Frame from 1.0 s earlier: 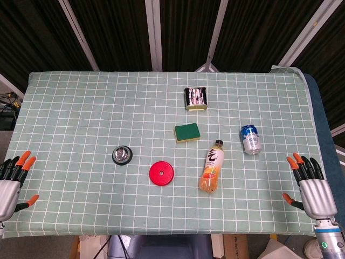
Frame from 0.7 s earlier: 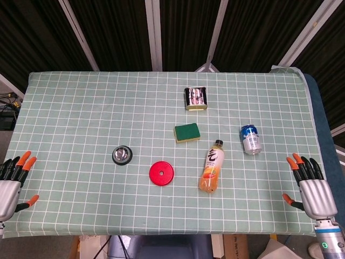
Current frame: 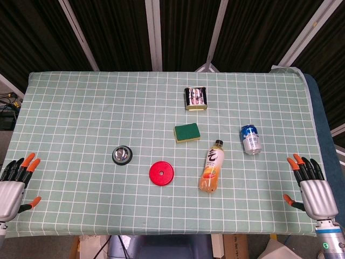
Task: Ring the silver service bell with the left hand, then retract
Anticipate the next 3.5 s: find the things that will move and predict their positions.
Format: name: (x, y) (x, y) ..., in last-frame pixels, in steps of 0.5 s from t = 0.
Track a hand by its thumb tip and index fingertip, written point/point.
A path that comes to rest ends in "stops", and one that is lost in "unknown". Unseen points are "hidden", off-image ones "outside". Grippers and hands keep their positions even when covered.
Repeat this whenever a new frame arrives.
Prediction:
left robot hand: (40, 198)/(39, 160) (60, 184)/(70, 158) (109, 168)/(124, 147) (115, 167)/(128, 147) (111, 169)/(124, 149) (100, 174)/(111, 149) (75, 184)/(80, 150) (52, 195)/(52, 157)

